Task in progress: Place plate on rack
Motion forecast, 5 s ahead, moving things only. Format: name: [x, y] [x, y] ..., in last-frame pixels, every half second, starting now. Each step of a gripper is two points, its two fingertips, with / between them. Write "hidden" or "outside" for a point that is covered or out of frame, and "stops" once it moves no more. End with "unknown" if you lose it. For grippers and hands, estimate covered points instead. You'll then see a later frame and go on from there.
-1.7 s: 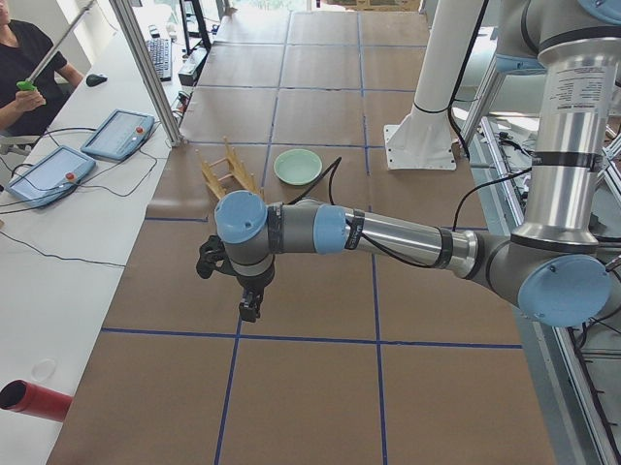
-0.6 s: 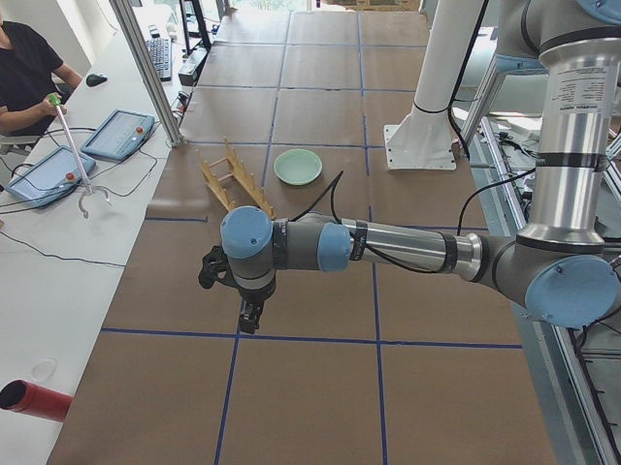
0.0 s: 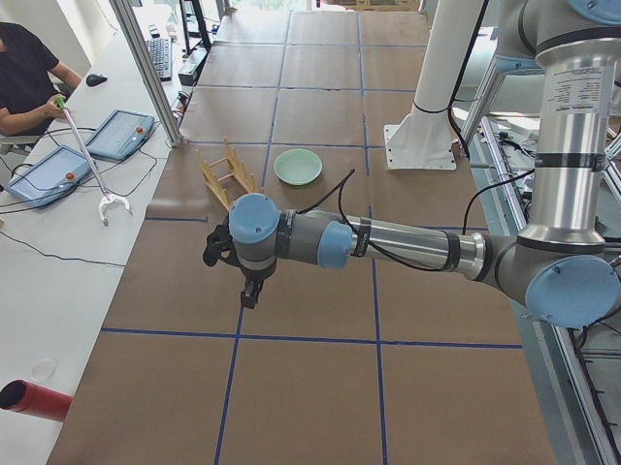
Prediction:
light green plate: [298, 167] [298, 167] [298, 167] [298, 167] [298, 167] [298, 167] [298, 164] [298, 161] [270, 136] [241, 110] [220, 117]
robot's left gripper: [255, 292]/[267, 259] [275, 216]/[279, 189] [292, 166]/[290, 146] [300, 155]/[297, 140] [297, 157]/[296, 145] [298, 159]/[298, 149] [299, 157]/[299, 153] [293, 140]/[293, 140] [263, 99]/[263, 99] [228, 81]/[228, 81] [204, 85]/[204, 85]

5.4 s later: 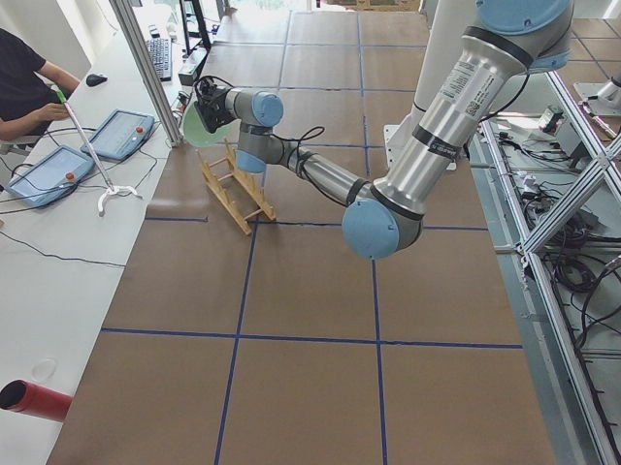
light green plate: [205, 123] [203, 131] [204, 137] [208, 142] [211, 146] [213, 149] stops
robot's left gripper: [200, 98]/[200, 97] [198, 108]/[198, 107] [202, 113]/[202, 112] [204, 120]/[204, 119] [210, 125]/[210, 124] [212, 126]/[211, 126] [214, 132]/[211, 122] [217, 153]/[214, 127] [214, 190]/[221, 166] [220, 264]/[236, 239] [250, 291]/[263, 261]

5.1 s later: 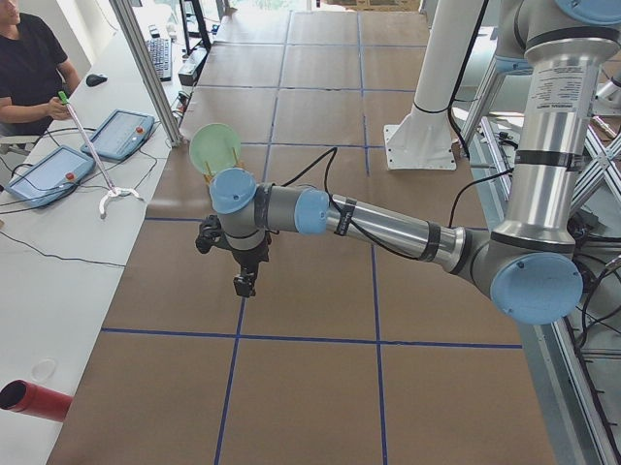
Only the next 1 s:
robot's left gripper: [252, 294]/[265, 263] [260, 314]/[270, 280] [258, 321]/[269, 287]

